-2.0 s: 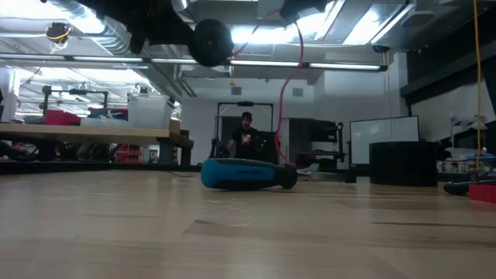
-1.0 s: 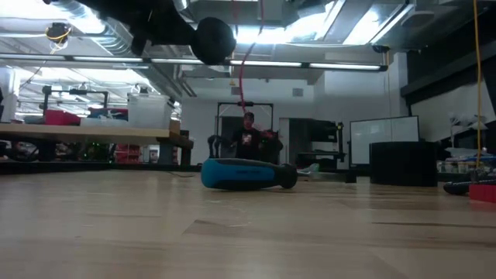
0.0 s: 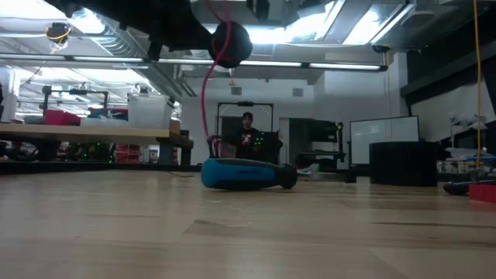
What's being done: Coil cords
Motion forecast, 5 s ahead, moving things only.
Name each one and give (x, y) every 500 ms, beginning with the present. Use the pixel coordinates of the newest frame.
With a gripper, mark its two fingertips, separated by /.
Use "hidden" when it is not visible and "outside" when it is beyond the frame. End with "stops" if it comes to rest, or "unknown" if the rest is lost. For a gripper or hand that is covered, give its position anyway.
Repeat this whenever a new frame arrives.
red cord: (213, 66) (219, 70) (229, 82) (243, 86) (252, 87) (241, 89) (193, 98) (176, 90) (155, 82) (150, 79) (150, 79)
black spool: (230, 44) (227, 39) (226, 18) (224, 19) (222, 27) (221, 29) (215, 18) (203, 1) (189, 1) stops
robot's left gripper: (217, 45)/(217, 45) (215, 40)/(215, 40) (213, 19)/(213, 19) (212, 14)/(212, 14) (209, 30)/(209, 30) (209, 31)/(209, 31) (203, 18)/(203, 18) outside outside outside outside
robot's right gripper: outside outside/(211, 0) (222, 34)/(222, 34) (246, 63)/(246, 63) (255, 59)/(255, 59) (256, 61)/(258, 61) (278, 75)/(280, 75) (245, 53)/(249, 60) (216, 71)/(222, 77) (249, 64)/(253, 63) (305, 33)/(309, 36)

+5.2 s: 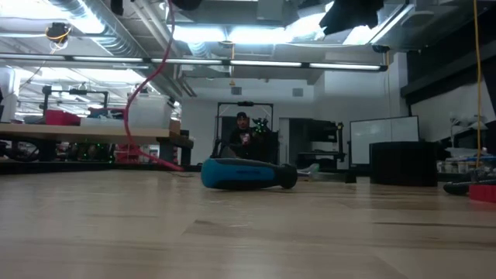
red cord: (150, 79) (177, 81) (204, 75) (209, 71) (210, 70) (211, 69) (212, 69) (217, 71) (221, 72) (234, 74) (252, 75)
black spool: (185, 2) hidden hidden hidden hidden hidden hidden hidden hidden hidden (238, 10)
robot's left gripper: outside outside outside outside outside outside outside outside outside outside (225, 8)/(225, 8)
robot's right gripper: (319, 27)/(323, 34) (298, 30)/(298, 44) (268, 40)/(267, 56) (238, 42)/(238, 57) (227, 43)/(227, 58) (225, 42)/(225, 57) (224, 38)/(225, 53) (224, 42)/(225, 51) (225, 51)/(225, 52) (246, 64)/(246, 64) (264, 57)/(264, 57)

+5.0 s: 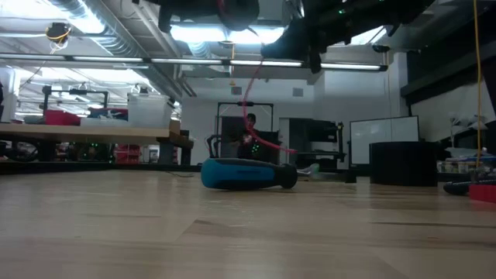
red cord: (252, 76) (257, 63) (253, 49) (238, 53) (229, 57) (216, 59) (211, 62) (222, 74) (216, 74) (202, 67) (198, 65)
black spool: (238, 9) (237, 21) (239, 33) (244, 38) (246, 41) (246, 41) (244, 38) (240, 32) (236, 22) (229, 10) (226, 5)
robot's left gripper: (225, 8)/(225, 8) (224, 21)/(224, 21) (226, 37)/(226, 37) (232, 41)/(232, 41) (234, 43)/(234, 43) (234, 41)/(234, 41) (234, 41)/(234, 41) (229, 30)/(229, 30) (227, 24)/(227, 24) (217, 8)/(217, 8) (215, 5)/(215, 5)
robot's right gripper: (262, 55)/(262, 55) (272, 32)/(272, 32) (268, 7)/(268, 7) (252, 7)/(252, 7) (244, 19)/(244, 19) (233, 26)/(233, 26) (217, 37)/(217, 37) (225, 65)/(225, 65) (227, 73)/(230, 80) (227, 73)/(233, 86) (223, 56)/(227, 73)

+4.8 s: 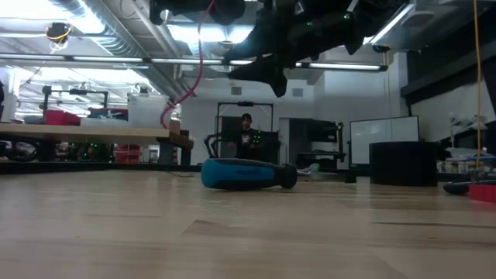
red cord: (198, 66) (200, 65) (201, 64) (201, 64) (200, 62) (206, 63) (216, 70) (229, 79) (237, 70) (240, 57) (242, 47)
black spool: (226, 5) (226, 5) (226, 4) (226, 4) (226, 4) (226, 4) (226, 9) (224, 19) (223, 25) (222, 31) (222, 32)
robot's left gripper: (215, 5)/(215, 5) (215, 4)/(215, 4) (215, 2)/(215, 2) (215, 2)/(215, 2) (215, 2)/(215, 2) (215, 2)/(215, 2) (216, 3)/(216, 3) (213, 21)/(213, 21) (213, 23)/(213, 23) (210, 32)/(210, 32) (211, 31)/(211, 31)
robot's right gripper: (226, 61)/(229, 78) (219, 42)/(222, 60) (217, 44)/(223, 60) (210, 47)/(217, 63) (200, 63)/(208, 78) (202, 66)/(206, 73) (222, 103)/(222, 104) (244, 109)/(244, 109) (261, 88)/(261, 88) (266, 54)/(266, 54) (275, 39)/(275, 39)

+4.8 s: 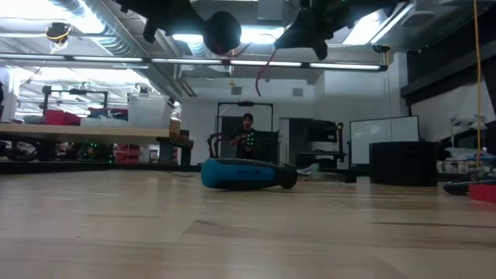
red cord: (244, 51) (239, 40) (239, 29) (236, 40) (233, 51) (229, 62) (233, 50) (237, 39) (228, 38) (223, 37) (222, 33)
black spool: (222, 33) (223, 31) (226, 36) (232, 40) (239, 43) (246, 46) (245, 43) (245, 41) (239, 37) (234, 36) (234, 37)
robot's left gripper: (210, 32)/(210, 32) (212, 31)/(212, 31) (214, 38)/(214, 38) (229, 48)/(229, 48) (232, 55)/(232, 55) (234, 46)/(234, 46) (235, 46)/(235, 46) (233, 41)/(233, 41) (229, 37)/(229, 37) (224, 38)/(224, 38) (224, 37)/(224, 37)
robot's right gripper: (275, 46)/(275, 46) (269, 20)/(269, 20) outside (257, 11)/(257, 11) (238, 27)/(238, 27) (229, 62)/(229, 62) (232, 71)/(234, 74) (234, 77)/(239, 86) (246, 95)/(251, 104) (239, 60)/(240, 75) (238, 49)/(237, 65)

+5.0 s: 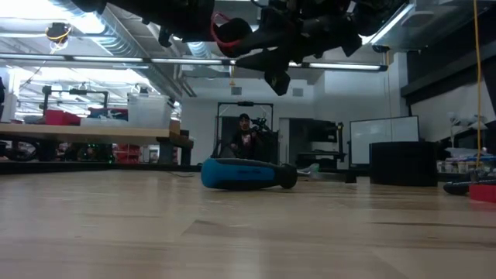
robot's right gripper: (238, 49)/(237, 65) (241, 36)/(238, 54) (236, 36)/(234, 53) (232, 30)/(230, 47) (232, 32)/(231, 49) (232, 36)/(232, 47) (232, 41)/(232, 42) (232, 40)/(232, 42) (232, 38)/(232, 45) (232, 30)/(230, 51) (228, 36)/(228, 51)

